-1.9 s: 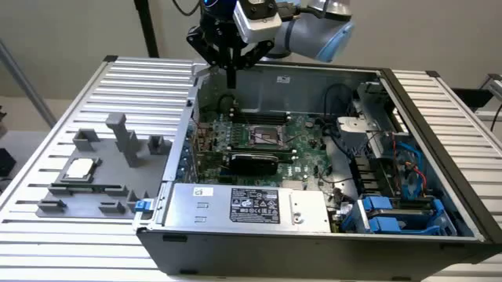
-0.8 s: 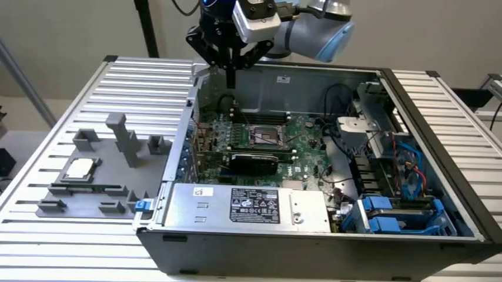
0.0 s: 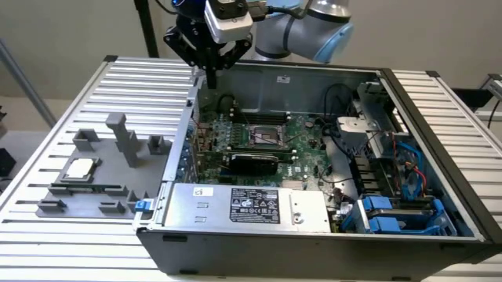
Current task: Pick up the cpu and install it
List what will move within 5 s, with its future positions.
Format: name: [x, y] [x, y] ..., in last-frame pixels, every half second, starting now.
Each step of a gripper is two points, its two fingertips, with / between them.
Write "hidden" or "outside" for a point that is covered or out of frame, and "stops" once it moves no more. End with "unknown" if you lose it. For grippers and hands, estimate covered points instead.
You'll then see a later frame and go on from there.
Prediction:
gripper: [213, 86]/[213, 86] [199, 87]/[199, 86] [186, 87]/[186, 87] [172, 87]/[172, 87] [158, 87]/[158, 87] [144, 87]/[144, 87] [130, 87]/[129, 87] [115, 87]/[115, 87] [101, 88]/[101, 88] [87, 89]/[86, 89] [72, 90]/[72, 90]

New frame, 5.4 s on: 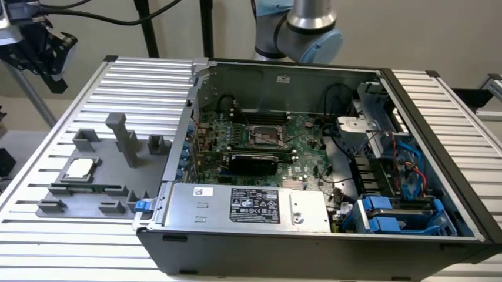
gripper: [61, 91]/[61, 91] [48, 93]/[48, 93] [41, 93]/[40, 93] [41, 93]/[40, 93] [41, 93]/[40, 93] [42, 94]/[39, 93] [48, 94]/[33, 93] [54, 93]/[25, 91] [59, 93]/[19, 90] [61, 97]/[22, 95] [63, 102]/[25, 99]

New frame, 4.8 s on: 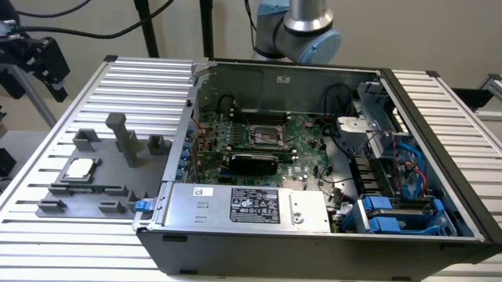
gripper: [63, 100]/[23, 97] [65, 104]/[26, 102] [67, 108]/[29, 106] [69, 112]/[32, 110] [71, 116]/[34, 114] [73, 120]/[37, 118] [75, 124]/[39, 121] [77, 127]/[42, 125] [79, 131]/[44, 128] [81, 134]/[46, 132] [83, 138]/[49, 136]

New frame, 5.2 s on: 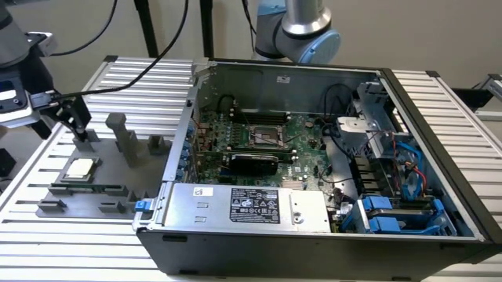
gripper: [83, 140]/[49, 138] [84, 144]/[51, 142] [87, 148]/[53, 146] [88, 151]/[55, 150] [90, 154]/[57, 153] [91, 158]/[58, 157] [92, 162]/[60, 160] [92, 165]/[61, 163] [94, 167]/[62, 165] stops

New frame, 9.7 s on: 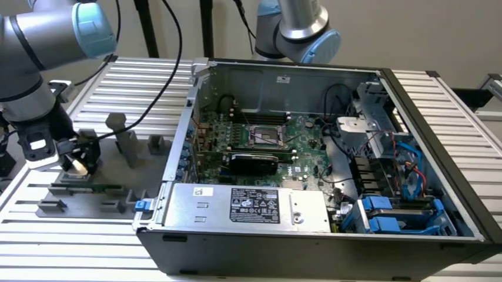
silver square CPU: [80, 168] [80, 168] [79, 167] [77, 164] [72, 158] [67, 151] [62, 144] [56, 136] [53, 128] [57, 119] [63, 110]
gripper: [92, 171]/[70, 170] [92, 171]/[70, 170] [92, 171]/[71, 170] [90, 168]/[68, 167] [86, 162]/[64, 160] [81, 155]/[59, 153] [77, 147]/[53, 146] [72, 139]/[48, 138] [71, 131]/[46, 129] [75, 122]/[49, 120] [82, 112]/[55, 111]

